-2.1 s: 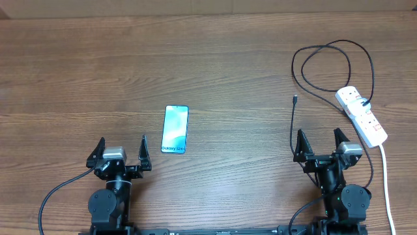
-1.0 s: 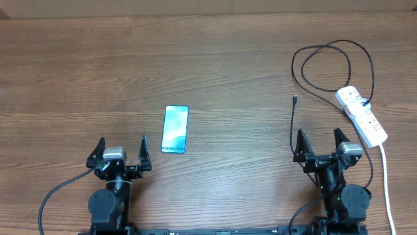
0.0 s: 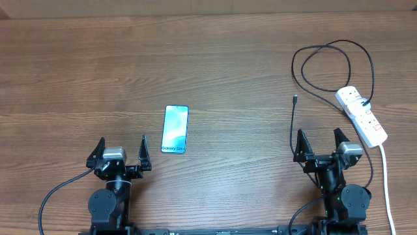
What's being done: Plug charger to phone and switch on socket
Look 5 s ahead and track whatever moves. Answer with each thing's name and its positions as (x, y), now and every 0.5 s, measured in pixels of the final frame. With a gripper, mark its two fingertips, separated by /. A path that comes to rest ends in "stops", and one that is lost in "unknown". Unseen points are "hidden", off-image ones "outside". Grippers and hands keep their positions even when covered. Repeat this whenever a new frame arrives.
robot's left gripper: (105, 140)/(141, 138) (105, 140)/(141, 138) (110, 140)/(145, 140) (108, 144)/(145, 146) (118, 136)/(153, 138) (117, 133)/(153, 132) (121, 128)/(158, 131) (137, 118)/(173, 121) (152, 107)/(186, 112) (160, 119)/(192, 120) (161, 130)/(191, 132)

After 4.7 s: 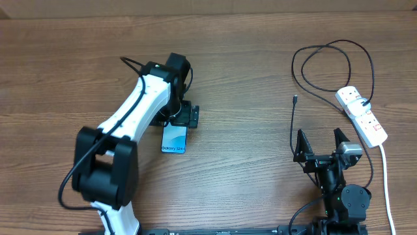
Galaxy smartphone with blue screen: (175, 129) (175, 129) (175, 129) (177, 130) (179, 130) (178, 131) (177, 127) (183, 119) (191, 113) (199, 115) (195, 110)
robot's left gripper: (162, 126)/(192, 127) (160, 128)/(190, 130) (162, 130)/(190, 132) (168, 131)/(189, 132) (169, 131)/(188, 132) (169, 132)/(187, 133) (166, 127)/(185, 128) (175, 115)/(194, 115) (181, 117)/(200, 115) (190, 121)/(208, 114) (190, 116)/(203, 103)

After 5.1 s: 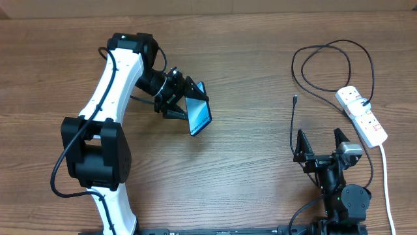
Galaxy smartphone with blue screen: (197, 109) (201, 108) (201, 108) (201, 107) (185, 108) (194, 108) (197, 109) (207, 108) (220, 105) (233, 102) (237, 103)
robot's left gripper: (191, 116)/(205, 102) (195, 117)/(207, 101) (195, 117)/(207, 101) (195, 115)/(207, 100) (178, 115)/(194, 105) (187, 112)/(204, 103) (191, 115)/(208, 105) (194, 113)/(211, 103) (208, 103)/(223, 90) (223, 102)/(237, 88) (236, 108)/(251, 95)
robot's right gripper: (302, 131)/(336, 130) (302, 131)/(336, 130) (302, 131)/(335, 130) (302, 131)/(335, 130) (302, 131)/(335, 130) (282, 141)/(303, 133) (274, 151)/(286, 140) (273, 137)/(291, 135) (247, 122)/(262, 118) (229, 108)/(247, 107) (237, 100)/(247, 101)

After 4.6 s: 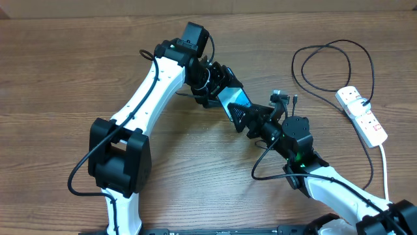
Galaxy smartphone with blue screen: (235, 102) (238, 103) (240, 104) (243, 106) (244, 106) (235, 111) (220, 127) (214, 128) stops
robot's left gripper: (225, 103)/(239, 89) (237, 109)/(252, 96) (237, 109)/(252, 96) (238, 109)/(253, 97) (237, 110)/(255, 95) (219, 107)/(242, 86) (149, 112)/(174, 92) (125, 134)/(158, 120) (60, 211)/(99, 190) (117, 164)/(131, 134) (171, 158)/(174, 126)
robot's right gripper: (231, 104)/(248, 104) (239, 99)/(247, 100) (242, 100)/(247, 101) (244, 102)/(247, 102) (246, 102)/(247, 103) (240, 111)/(241, 112) (224, 132)/(224, 132) (219, 125)/(219, 125) (218, 127)/(218, 128) stops

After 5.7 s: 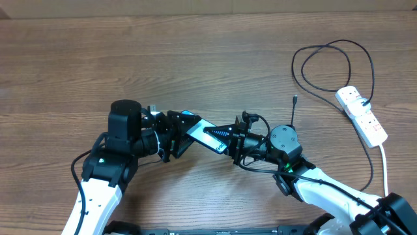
Galaxy smartphone with blue screen: (203, 132) (202, 131) (200, 132) (197, 133) (198, 134) (201, 134) (206, 131) (209, 129) (211, 132) (214, 137) (214, 139)
robot's left gripper: (195, 136)/(198, 121) (194, 130)/(196, 123) (195, 129)/(197, 125) (196, 126)/(196, 126) (195, 128)/(195, 128) (195, 127)/(195, 127) (208, 121)/(208, 121) (211, 123)/(211, 122) (213, 119)/(213, 119) (218, 130)/(218, 130) (218, 130)/(218, 130)
robot's right gripper: (205, 131)/(205, 131) (206, 131)/(206, 131) (202, 132)/(202, 132) (201, 132)/(201, 132) (201, 133)/(200, 137) (201, 129)/(201, 144) (206, 129)/(214, 150) (205, 132)/(219, 145) (220, 119)/(235, 128) (247, 119)/(263, 130) (270, 125)/(295, 137)

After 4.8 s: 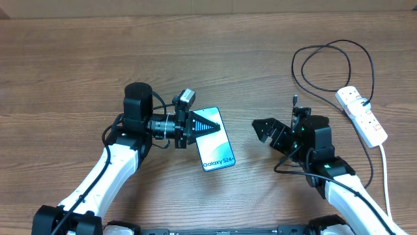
Galaxy smartphone with blue screen: (214, 139) (213, 138) (213, 137) (212, 136) (213, 135) (214, 135) (208, 131) (201, 126) (196, 117) (195, 112) (189, 103)
black charger cable: (331, 104) (331, 104) (331, 104) (331, 104) (331, 104) (331, 104) (328, 107) (324, 110) (318, 114) (314, 116) (312, 116)
robot's left gripper: (218, 130)/(218, 130) (218, 129)/(218, 129) (217, 128)/(217, 128) (217, 127)/(217, 127) (217, 126)/(217, 126) (217, 127)/(217, 127) (217, 126)/(217, 126) (209, 120)/(209, 120) (202, 105)/(202, 105) (202, 102)/(202, 102) (190, 91)/(189, 91)
robot's right gripper: (257, 124)/(276, 135) (281, 120)/(309, 132) (278, 119)/(305, 130) (283, 112)/(312, 123) (285, 105)/(310, 115) (290, 101)/(299, 104) (283, 105)/(283, 105) (262, 115)/(262, 115) (240, 148)/(240, 148) (223, 151)/(223, 151) (221, 147)/(221, 147)

